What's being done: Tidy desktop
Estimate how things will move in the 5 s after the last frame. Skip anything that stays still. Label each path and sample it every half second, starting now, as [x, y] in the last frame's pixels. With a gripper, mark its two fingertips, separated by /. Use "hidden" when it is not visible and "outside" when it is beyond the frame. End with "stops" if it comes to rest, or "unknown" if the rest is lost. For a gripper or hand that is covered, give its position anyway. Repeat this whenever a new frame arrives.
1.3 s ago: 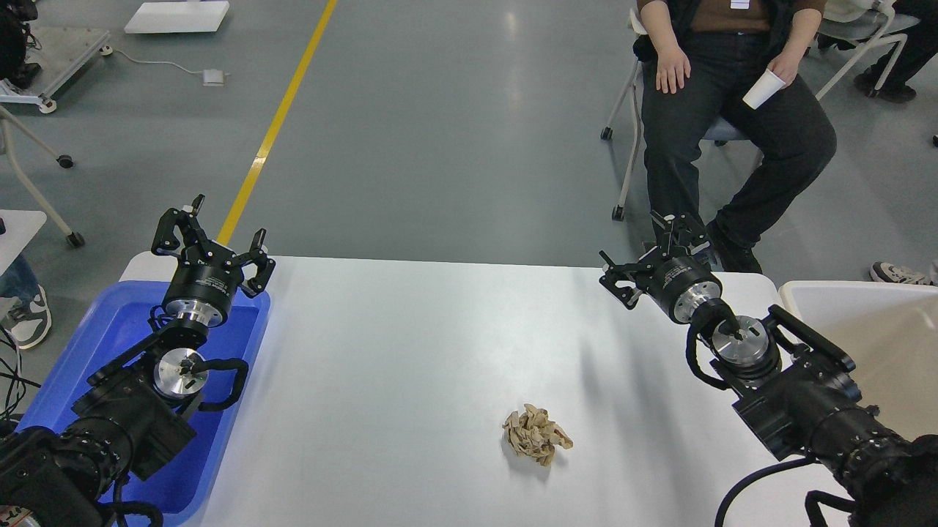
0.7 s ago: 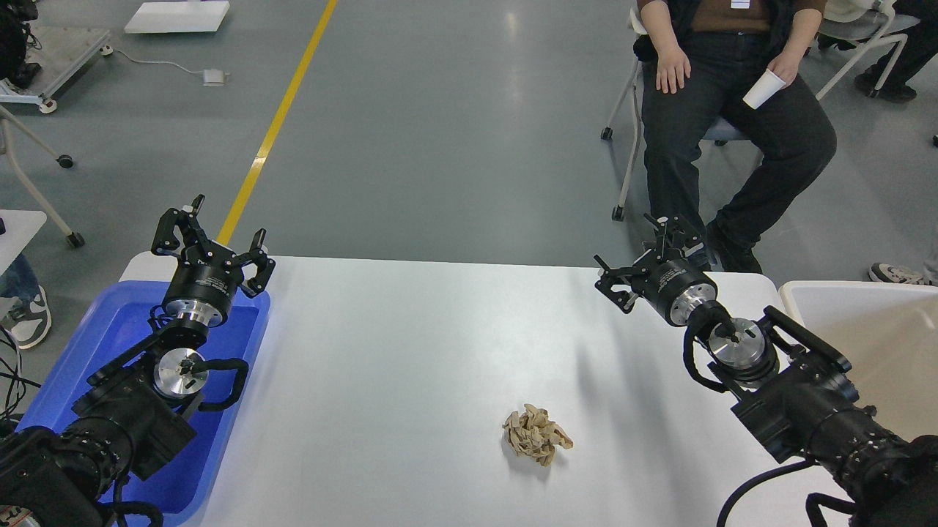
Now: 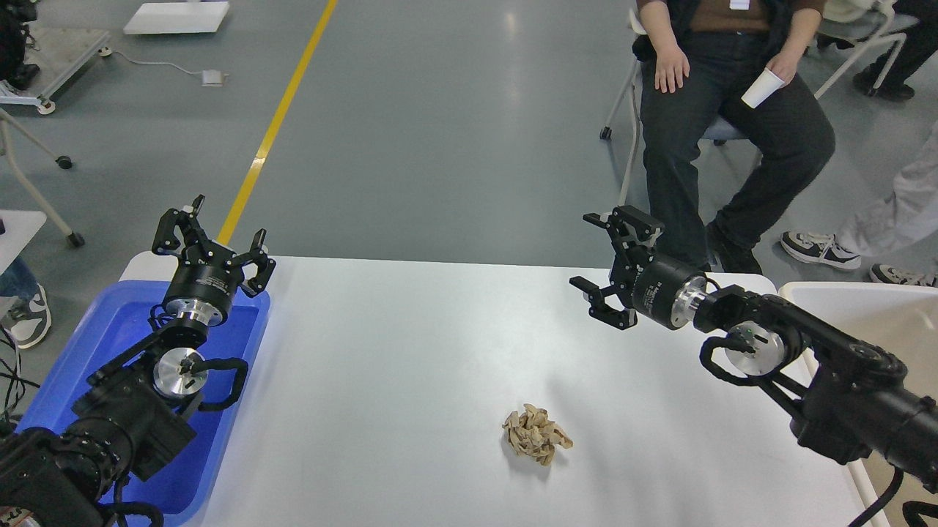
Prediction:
crumpled brown paper ball: [536, 435] [536, 435] [536, 435] [536, 435] [536, 435] [536, 435] [536, 435] [536, 435] [546, 423] [606, 337] [688, 266]
robot's right gripper: [594, 211]/[579, 267] [524, 318]/[548, 359] [511, 387]/[553, 399] [513, 397]/[559, 394] [510, 408]/[556, 400] [499, 412]/[545, 403] [499, 422]/[545, 414] [524, 427]/[524, 427] [534, 421]/[534, 421] [588, 337]/[588, 337] [676, 243]/[676, 243]

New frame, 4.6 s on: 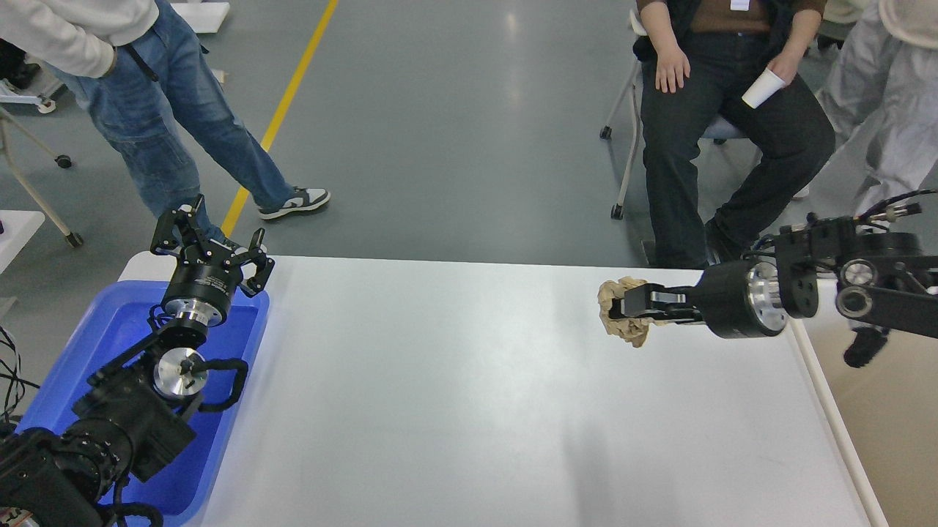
crumpled brown paper ball: [624, 310] [708, 252] [887, 280] [908, 336] [926, 392] [930, 417] [901, 378] hidden hidden hidden hidden
robot's right gripper: [606, 308]/[606, 308] [719, 238]/[719, 238] [897, 270]/[897, 270] outside outside outside [930, 361]/[935, 417] [893, 300]/[894, 357] [880, 275]/[867, 330] [844, 223]/[801, 269] [744, 166]/[697, 209]

